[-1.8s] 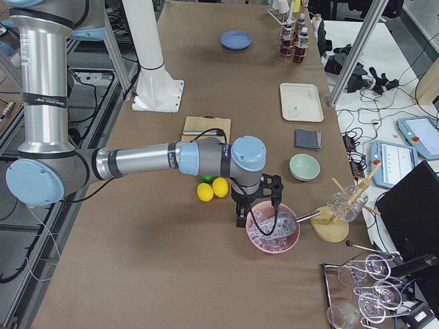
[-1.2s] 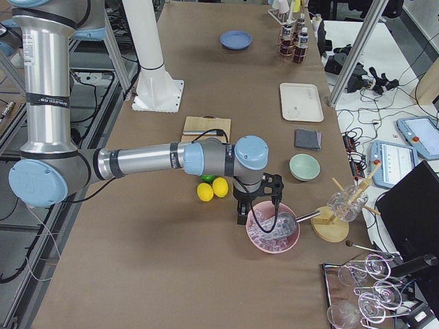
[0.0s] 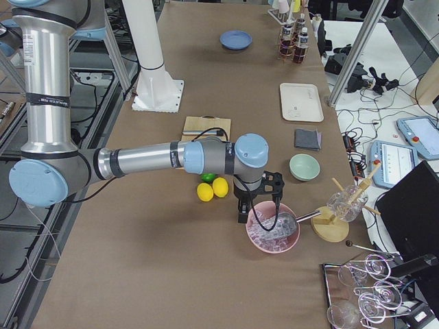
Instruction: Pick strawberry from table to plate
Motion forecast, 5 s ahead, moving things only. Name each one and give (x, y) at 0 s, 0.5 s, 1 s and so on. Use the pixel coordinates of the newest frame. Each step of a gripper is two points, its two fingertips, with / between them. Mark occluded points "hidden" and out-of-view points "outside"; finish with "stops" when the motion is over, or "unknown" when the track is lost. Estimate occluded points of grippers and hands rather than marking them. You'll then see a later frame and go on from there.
robot's left gripper: outside/(244, 2) outside/(244, 2) outside/(247, 3) outside/(249, 4) (250, 8)/(248, 12) (244, 20)/(242, 24) (242, 27)/(240, 31) (242, 31)/(239, 35) (241, 35)/(240, 36) (238, 37)/(237, 37) (243, 36)/(243, 36)
robot's right gripper: (244, 196)/(242, 219) (244, 195)/(242, 219) (246, 194)/(244, 218) (252, 186)/(250, 209) (257, 173)/(254, 194) (258, 161)/(254, 180) (258, 153)/(253, 170) (257, 151)/(253, 168) (257, 149)/(253, 166) (256, 148)/(253, 165) (253, 145)/(251, 162)

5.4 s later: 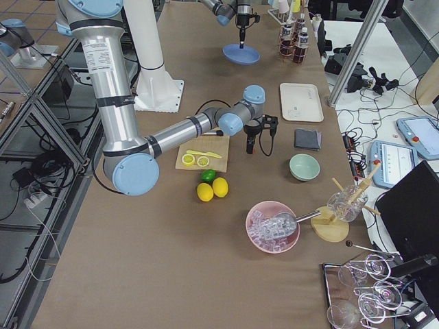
blue plate: (241, 53) (238, 65) (235, 70) (226, 81) (223, 87) (222, 90) stops
small red strawberry: (251, 152) hidden hidden hidden hidden hidden (253, 151) (254, 135) (254, 117) (245, 106) (233, 96)
robot's left gripper: (242, 48)/(242, 48) (236, 61)/(236, 61) (234, 65)/(234, 66) (226, 75)/(226, 75) (223, 77)/(223, 77) (224, 75)/(224, 77) (226, 72)/(225, 75) (226, 72)/(225, 75) (233, 68)/(232, 71) (251, 51)/(247, 56) (260, 31)/(256, 35)
robot's right gripper: (252, 138)/(250, 153) (253, 143)/(251, 157) (254, 146)/(252, 160) (253, 146)/(251, 159) (250, 145)/(248, 158) (252, 146)/(250, 155) (255, 148)/(254, 152) (262, 136)/(261, 140) (262, 117)/(260, 121) (248, 96)/(246, 99) (229, 86)/(228, 90)

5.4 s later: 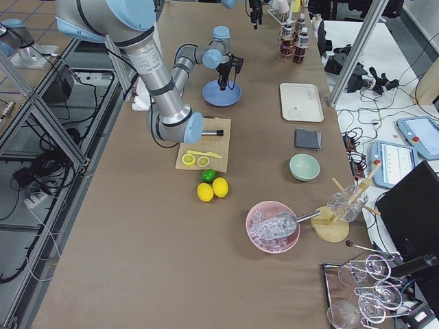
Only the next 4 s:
robot's left gripper: (259, 23)/(255, 28) (257, 18)/(252, 24) (257, 17)/(252, 23) (257, 16)/(253, 22) (259, 5)/(254, 11) outside outside stops
robot's right gripper: (225, 86)/(224, 90) (227, 90)/(226, 93) (225, 91)/(224, 94) (228, 86)/(225, 95) (240, 99)/(238, 110) (250, 146)/(253, 162) (250, 196)/(252, 219) (246, 207)/(246, 232) (245, 208)/(245, 233)

